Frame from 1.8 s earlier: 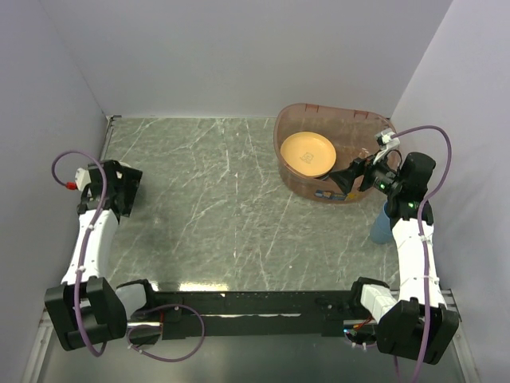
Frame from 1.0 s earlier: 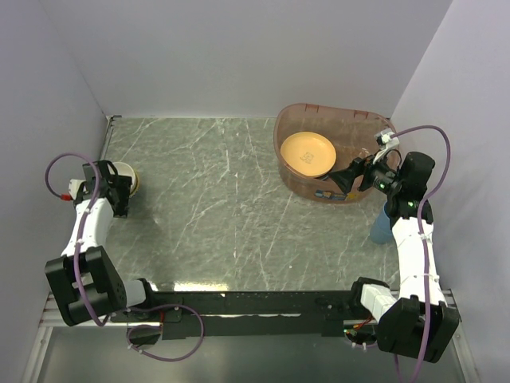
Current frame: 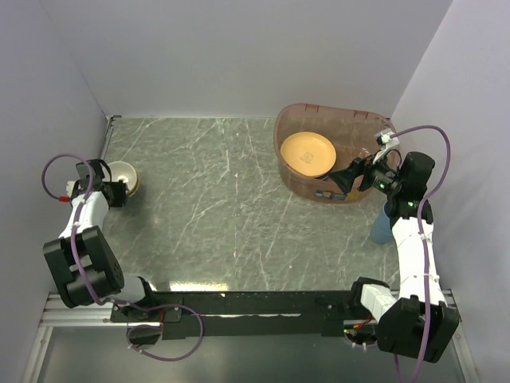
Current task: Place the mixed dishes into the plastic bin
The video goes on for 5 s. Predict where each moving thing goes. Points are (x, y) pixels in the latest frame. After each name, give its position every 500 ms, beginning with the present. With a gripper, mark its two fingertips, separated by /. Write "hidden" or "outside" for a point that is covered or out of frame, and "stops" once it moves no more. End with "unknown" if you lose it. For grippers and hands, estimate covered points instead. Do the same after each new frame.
plain white bowl: (120, 177) (121, 174) (121, 171) (128, 161) (155, 148) (214, 158) (246, 171) (266, 175) (274, 174) (287, 178) (294, 177)
robot's left gripper: (126, 196)/(126, 191) (124, 193)/(124, 192) (124, 189)/(124, 188) (124, 180)/(124, 179) (150, 163)/(150, 162) (205, 168)/(206, 167) (235, 180)/(236, 180) (251, 183)/(252, 182) (258, 182)/(259, 181) (271, 185)/(272, 184) (276, 184)/(277, 184)
robot's right gripper: (330, 173)/(350, 163) (330, 173)/(350, 163) (330, 172)/(350, 163) (330, 172)/(350, 163) (331, 172)/(351, 162) (328, 182)/(347, 169) (318, 190)/(335, 170) (308, 192)/(324, 170) (304, 191)/(321, 170) (298, 179)/(316, 164) (305, 171)/(307, 169)

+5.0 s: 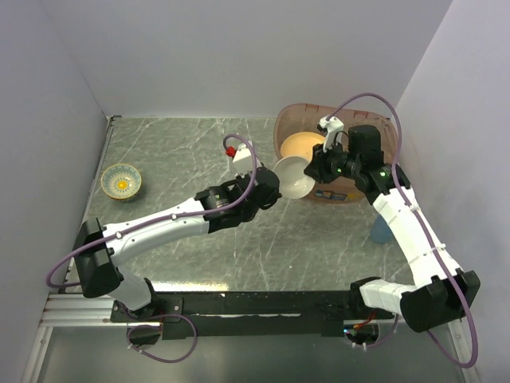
plain white bowl: (293, 177) (302, 175) (312, 172) (323, 157) (336, 146) (345, 141) (349, 139) (351, 141) (351, 144) stops
robot's left gripper: (276, 184)/(277, 184) (272, 189)/(296, 185) (248, 176)/(272, 179) (182, 176)/(212, 179) (176, 185)/(206, 189) (175, 186)/(205, 191) (175, 187)/(205, 192) stops
robot's right gripper: (305, 171)/(307, 169) (310, 169)/(310, 169) (323, 165)/(323, 165) (336, 154)/(337, 154) (349, 144)/(350, 144) (359, 143)/(360, 143) (364, 142)/(365, 142) (365, 145)/(366, 145) (364, 148)/(365, 148) stops

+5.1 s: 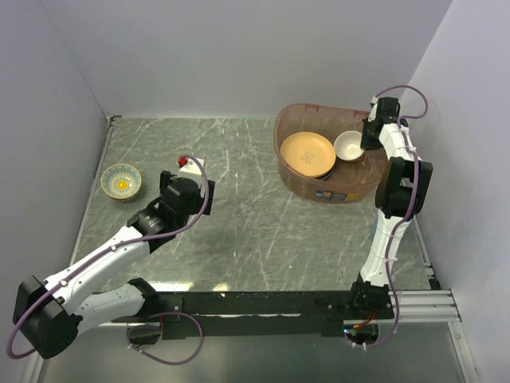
robot's left gripper: (176, 189)/(205, 195) (176, 189)/(205, 195) (175, 188)/(204, 193) (170, 185)/(200, 189) (165, 184)/(195, 182) (156, 186)/(183, 178) (134, 192)/(149, 172) (127, 203)/(135, 178) (104, 200)/(116, 179) (103, 201)/(114, 186) (102, 198)/(109, 191)
robot's right gripper: (362, 148)/(366, 148) (360, 143)/(370, 144) (358, 134)/(375, 135) (347, 134)/(371, 131) (342, 156)/(367, 147) (341, 172)/(361, 165) stops

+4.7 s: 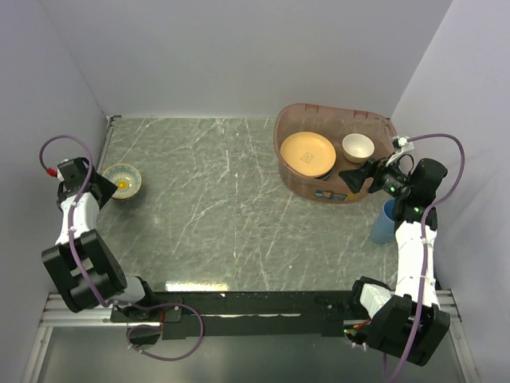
blue and yellow patterned bowl: (121, 182) (121, 182) (121, 182) (120, 179) (117, 174) (118, 164) (135, 164) (163, 164) (203, 169) (239, 176) (267, 180)
robot's left gripper: (104, 201)/(113, 190) (103, 198)/(109, 192) (104, 195)/(108, 191) (105, 189)/(106, 188) (104, 187)/(104, 186) (102, 173)/(102, 173) (121, 178)/(121, 178) (143, 173)/(144, 173) (187, 174)/(187, 174) (224, 183)/(224, 183) (250, 182)/(250, 182)
robot's right gripper: (340, 171)/(360, 165) (340, 172)/(359, 167) (340, 173)/(359, 167) (340, 172)/(360, 167) (340, 172)/(360, 167) (341, 173)/(360, 167) (341, 173)/(360, 166) (340, 173)/(358, 162) (307, 184)/(322, 165) (291, 190)/(306, 173) (286, 186)/(300, 173)

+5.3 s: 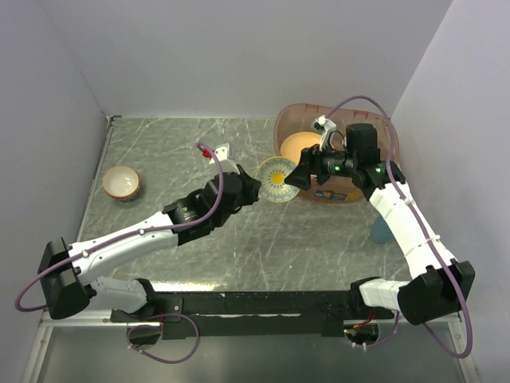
blue and yellow patterned bowl: (278, 180) (283, 179) (299, 175) (321, 164) (333, 150) (342, 140) (347, 140) (352, 140) (358, 137) (356, 141) (358, 142)
robot's left gripper: (259, 182)/(260, 182) (265, 181)/(266, 181) (232, 169)/(258, 169) (175, 161)/(203, 161) (163, 178)/(193, 179) stops
robot's right gripper: (285, 180)/(299, 171) (293, 175)/(293, 175) (308, 170)/(308, 170) (331, 160)/(331, 160) (344, 149)/(344, 149) (355, 141)/(355, 141) (359, 140)/(359, 140) (365, 141)/(365, 141) (373, 141)/(373, 141) stops

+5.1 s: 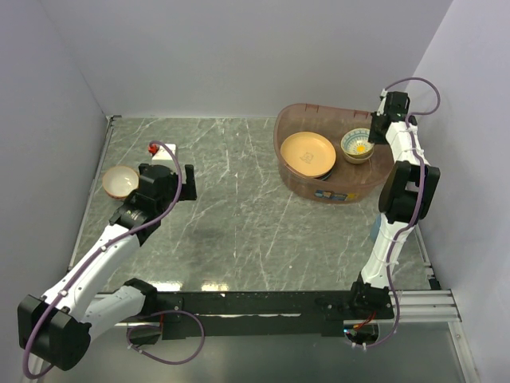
cream bowl with tan rim: (121, 182) (121, 182) (121, 182) (121, 182) hidden (121, 182) (121, 182) (121, 182) (122, 181) (122, 177) (120, 163)
robot's left gripper: (164, 181)/(193, 182) (163, 181)/(193, 182) (160, 180)/(189, 180) (154, 181)/(181, 175) (152, 187)/(176, 176) (120, 201)/(138, 180) (104, 201)/(125, 183) (103, 195)/(114, 187) (107, 191)/(109, 190) (105, 186)/(105, 185) (107, 170)/(108, 170)
robot's right gripper: (371, 142)/(375, 142) (368, 141)/(380, 143) (364, 134)/(383, 136) (351, 136)/(375, 135) (341, 161)/(363, 155) (342, 169)/(361, 163) stops

